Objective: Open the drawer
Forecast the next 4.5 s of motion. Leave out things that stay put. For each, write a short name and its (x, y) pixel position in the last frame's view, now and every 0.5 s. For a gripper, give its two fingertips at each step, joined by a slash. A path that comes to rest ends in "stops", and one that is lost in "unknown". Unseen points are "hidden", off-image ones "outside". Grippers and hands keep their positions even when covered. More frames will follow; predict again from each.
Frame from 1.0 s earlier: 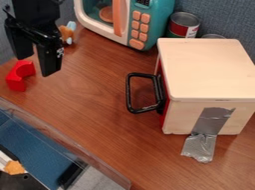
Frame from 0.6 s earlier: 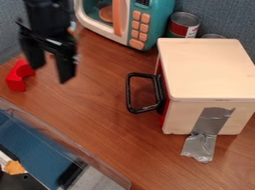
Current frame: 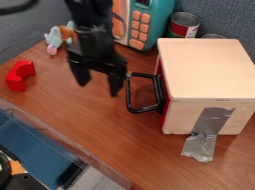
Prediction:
red-fronted wooden drawer: (190, 89) (190, 89) (190, 89) (190, 89) (190, 89) (171, 90) (149, 90) (140, 91) stops
black robot gripper: (83, 86)/(115, 96) (96, 87)/(127, 96) (104, 88)/(134, 93) (113, 93)/(134, 95) (122, 97)/(133, 97) (103, 98)/(111, 98) (79, 100)/(88, 100) (67, 102)/(79, 102) (60, 104)/(84, 107) (59, 88)/(92, 93)

